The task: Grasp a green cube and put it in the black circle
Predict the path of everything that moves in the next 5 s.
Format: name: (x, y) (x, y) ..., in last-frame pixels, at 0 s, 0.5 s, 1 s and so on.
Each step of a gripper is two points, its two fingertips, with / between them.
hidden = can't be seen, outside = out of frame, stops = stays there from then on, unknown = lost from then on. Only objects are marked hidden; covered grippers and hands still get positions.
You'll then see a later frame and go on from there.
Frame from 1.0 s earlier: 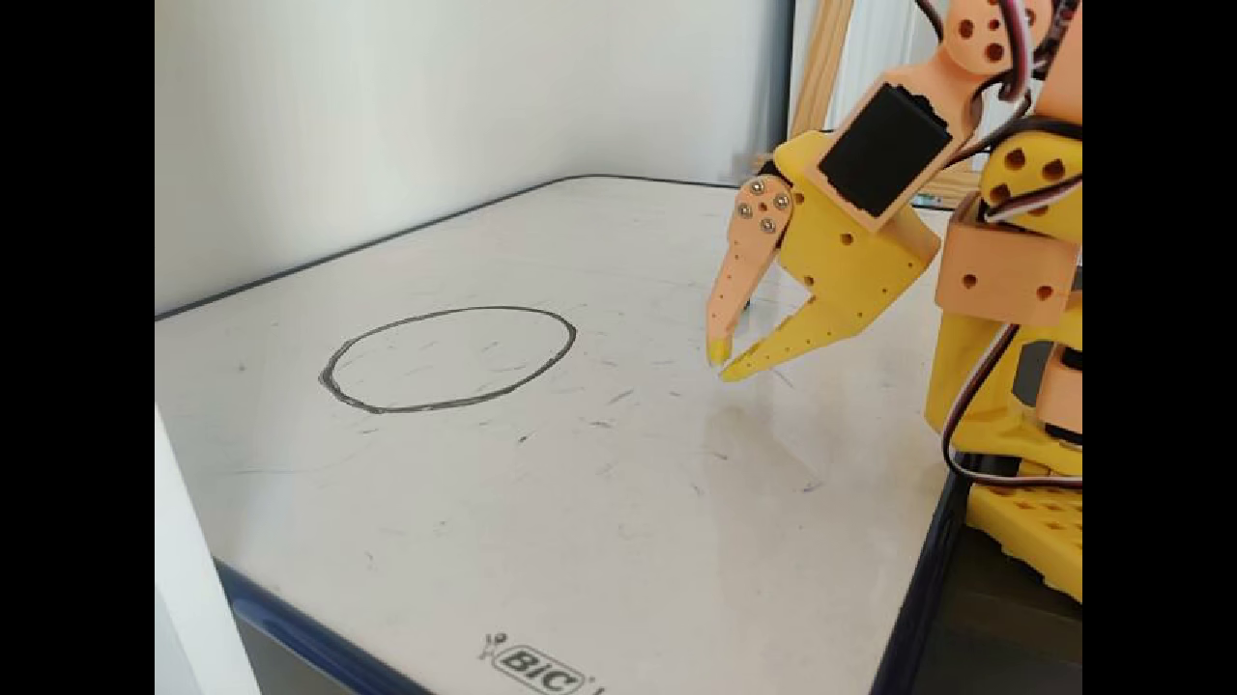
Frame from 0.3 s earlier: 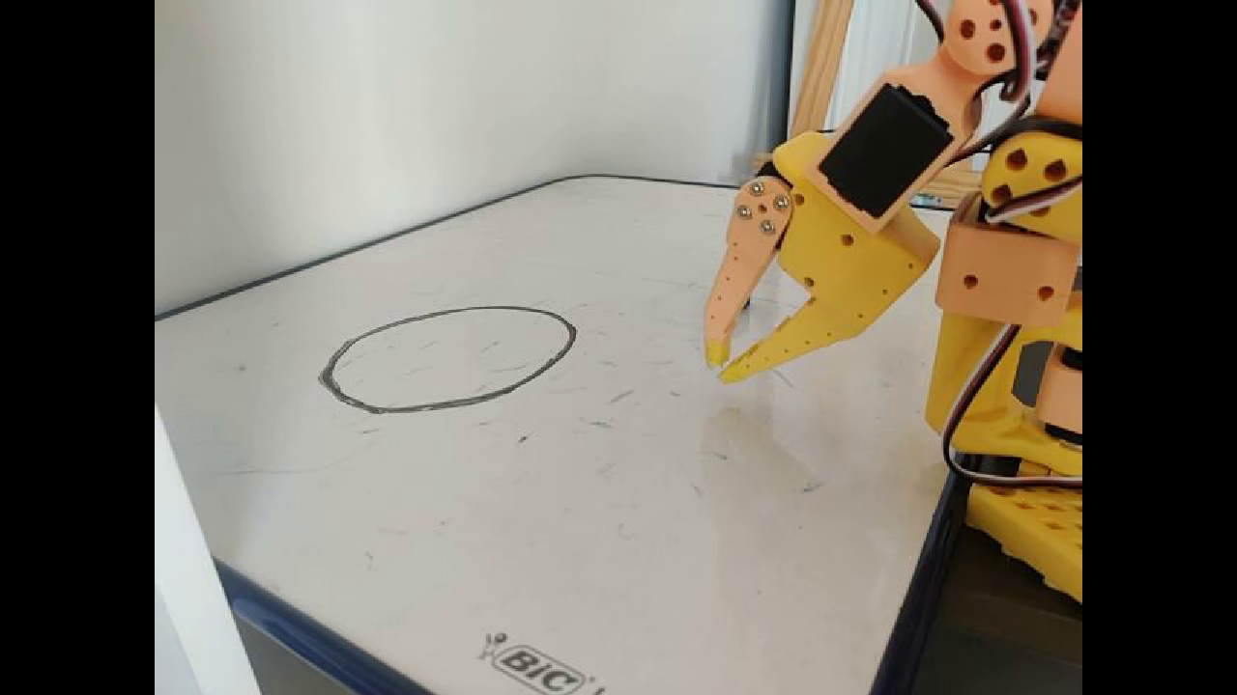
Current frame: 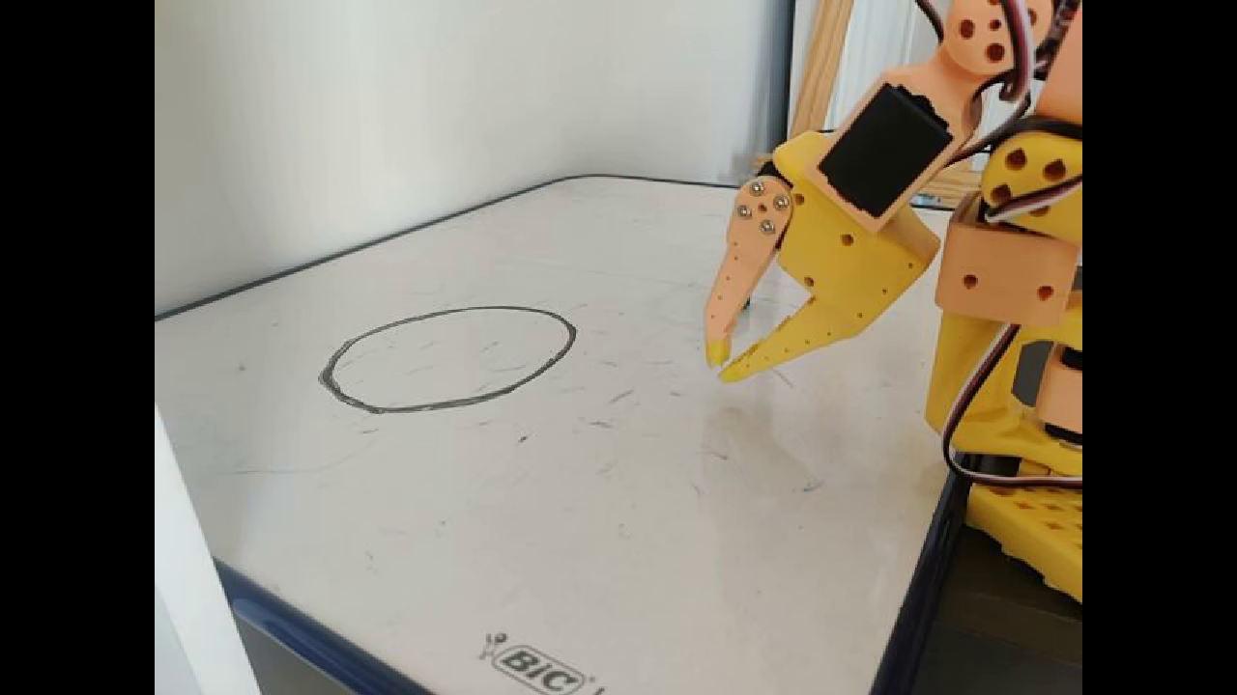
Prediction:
green cube: (733, 291) (733, 291) (733, 291) (733, 291) (733, 291) (739, 292) (748, 293) (675, 215) (485, 206) (425, 295) (443, 304)
gripper: (720, 363)/(719, 363) (739, 223)/(739, 223) (715, 129)/(698, 121) (755, 227)/(719, 223) (753, 269)/(711, 268) (764, 280)/(728, 279) (761, 301)/(746, 300) (703, 188)/(691, 186) (516, 167)/(501, 162) (442, 298)/(429, 295) (463, 311)/(451, 308)

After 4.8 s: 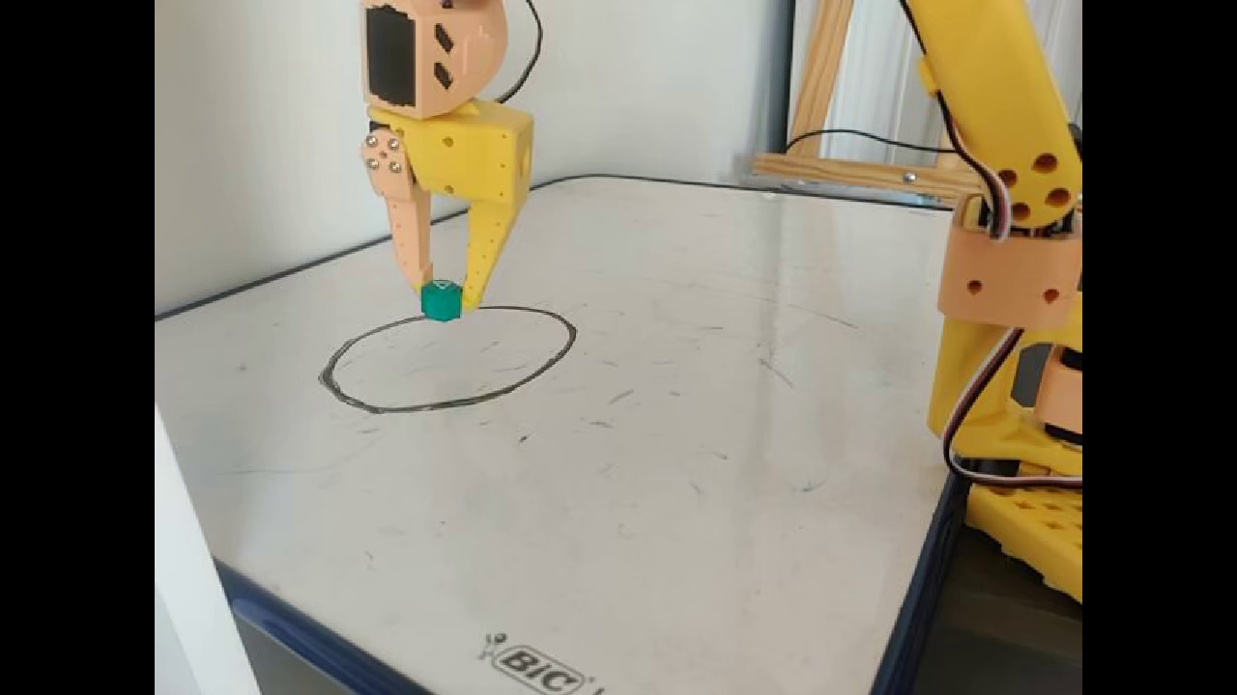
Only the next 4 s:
green cube: (443, 299) (445, 310) (446, 318) (449, 331) stops
gripper: (460, 308)/(447, 305) (464, 319)/(452, 316) (466, 324)/(452, 321) (468, 328)/(445, 323) (458, 177)/(435, 167) (614, 17)/(614, 17) (701, 191)/(700, 191) (732, 282)/(731, 282) unknown

